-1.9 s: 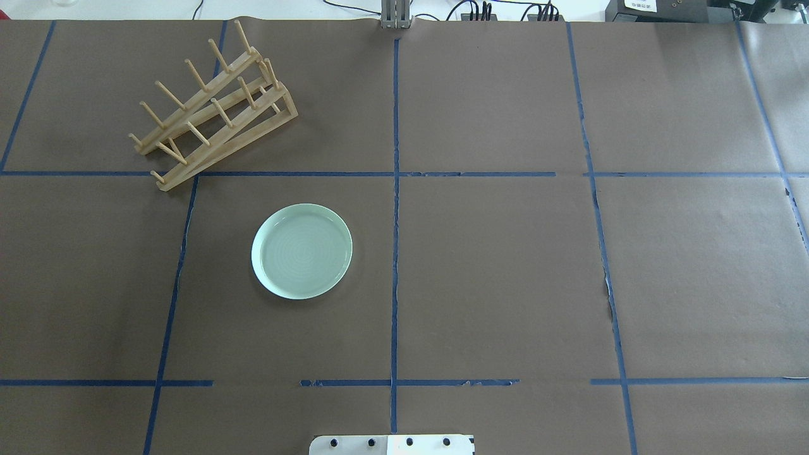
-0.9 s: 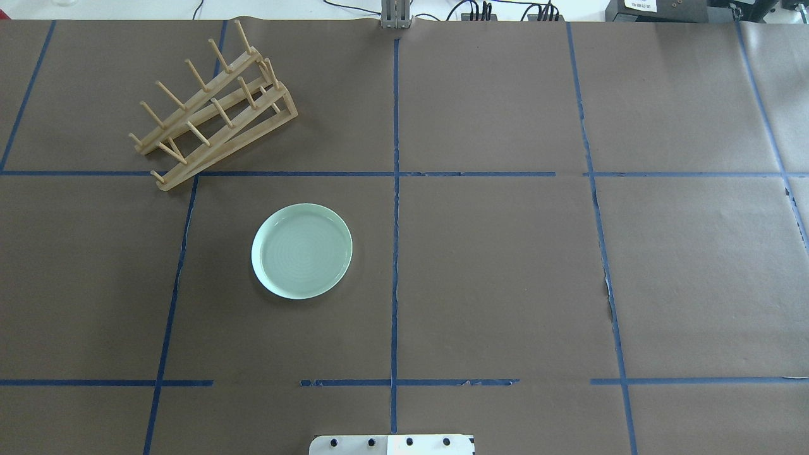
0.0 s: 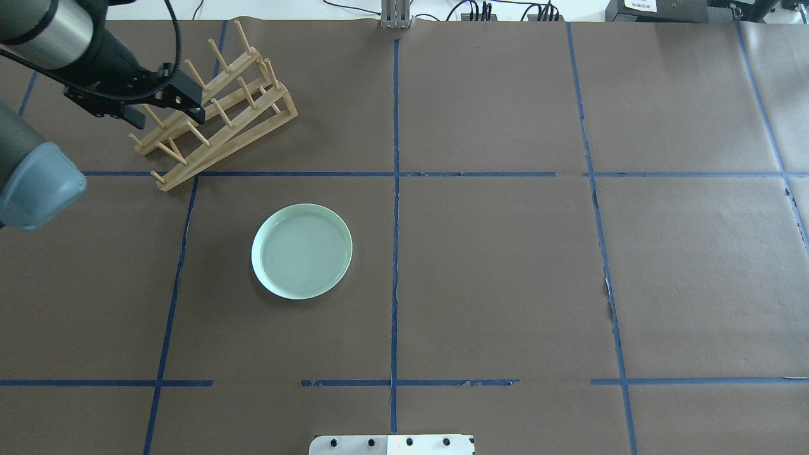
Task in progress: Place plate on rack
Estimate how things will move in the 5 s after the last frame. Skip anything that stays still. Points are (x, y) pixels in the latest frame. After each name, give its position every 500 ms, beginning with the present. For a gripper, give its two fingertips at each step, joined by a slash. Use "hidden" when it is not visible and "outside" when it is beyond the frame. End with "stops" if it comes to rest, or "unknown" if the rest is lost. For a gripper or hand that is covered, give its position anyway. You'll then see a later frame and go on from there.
pale green plate: (302, 252) (302, 252) (302, 252) (302, 252) (302, 252) (302, 252) (302, 252) (295, 247) (285, 241) (271, 227) (220, 146)
robot's left gripper: (142, 122)/(198, 118) (208, 144)/(265, 140) (254, 192)/(309, 192) (298, 240)/(349, 240) (316, 257)/(364, 255) (321, 257)/(365, 256) (326, 261)/(364, 260) (334, 262)/(358, 261) (345, 261)/(350, 261) (322, 214)/(324, 214) (246, 69)/(248, 69)

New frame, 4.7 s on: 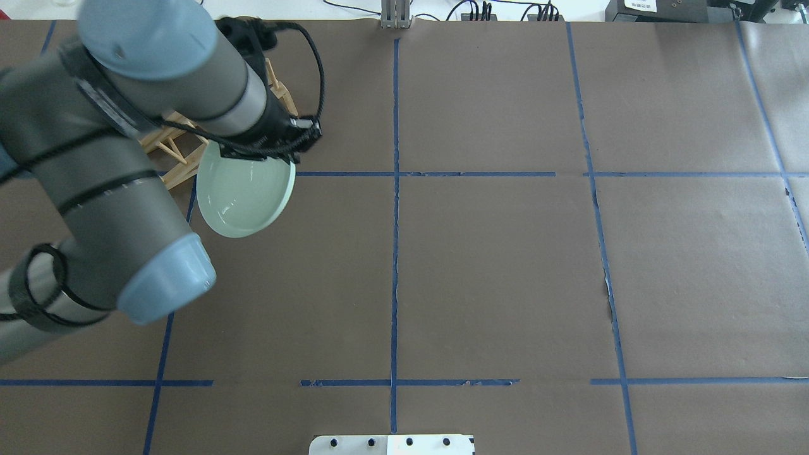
pale green plate: (247, 182) (198, 117) (150, 52) (153, 29) (195, 20) (224, 20) (226, 24) (227, 25) (229, 25) (228, 30) (230, 42)
robot's left gripper: (294, 158)/(296, 158) (199, 11)/(200, 10) outside outside outside outside outside outside outside outside outside

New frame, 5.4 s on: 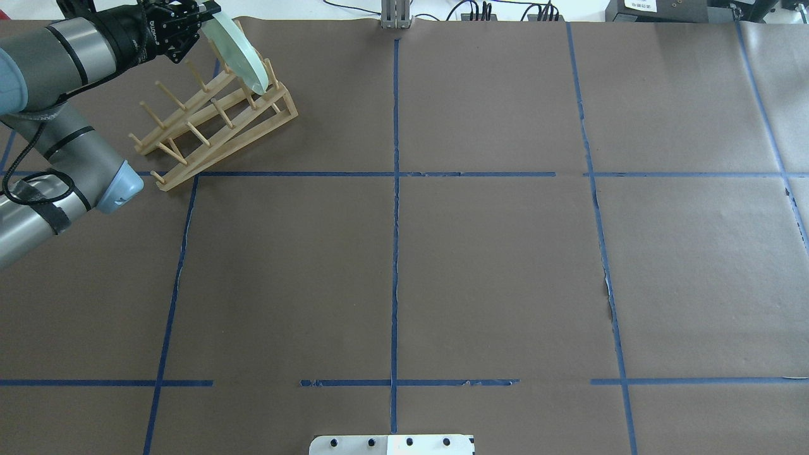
robot's left gripper: (219, 9)/(219, 8) (218, 31)/(220, 4) (211, 46)/(219, 6) (171, 39)/(189, 8) (118, 62)/(147, 40) (66, 89)/(109, 88) (8, 113)/(57, 128) outside outside outside outside

